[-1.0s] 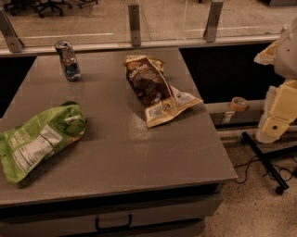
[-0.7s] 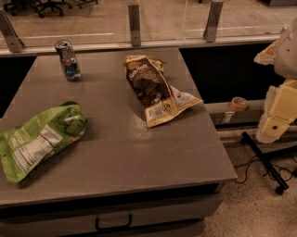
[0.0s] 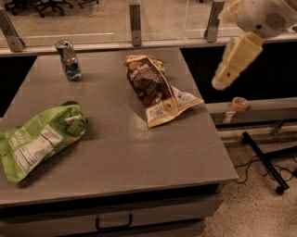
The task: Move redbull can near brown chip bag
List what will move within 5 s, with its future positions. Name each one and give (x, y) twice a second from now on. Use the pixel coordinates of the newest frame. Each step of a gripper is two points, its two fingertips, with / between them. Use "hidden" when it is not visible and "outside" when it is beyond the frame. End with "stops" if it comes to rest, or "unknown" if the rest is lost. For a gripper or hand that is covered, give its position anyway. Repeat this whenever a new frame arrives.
robot gripper: (217, 86)/(220, 17) (174, 57)/(182, 4) (146, 43)/(159, 0) (130, 42)/(146, 4) (129, 58)/(143, 16) (114, 61)/(134, 21) (99, 64)/(125, 25) (84, 62)/(114, 24) (77, 59)/(105, 24) (70, 60)/(94, 28) (61, 64)/(80, 35)

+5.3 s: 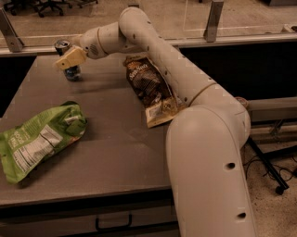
Red Bull can: (68, 61) (67, 61) (73, 57) (84, 51) (95, 50) (104, 54) (110, 60) (112, 62) stops
robot gripper: (55, 66)/(71, 39) (56, 62)/(65, 47) (63, 56)/(70, 45) (73, 50)/(80, 39) (83, 48)/(91, 37) (91, 51)/(100, 41) (98, 56)/(108, 46) (101, 58)/(110, 48) (98, 63)/(114, 47) (95, 67)/(119, 42) (103, 60)/(130, 31)

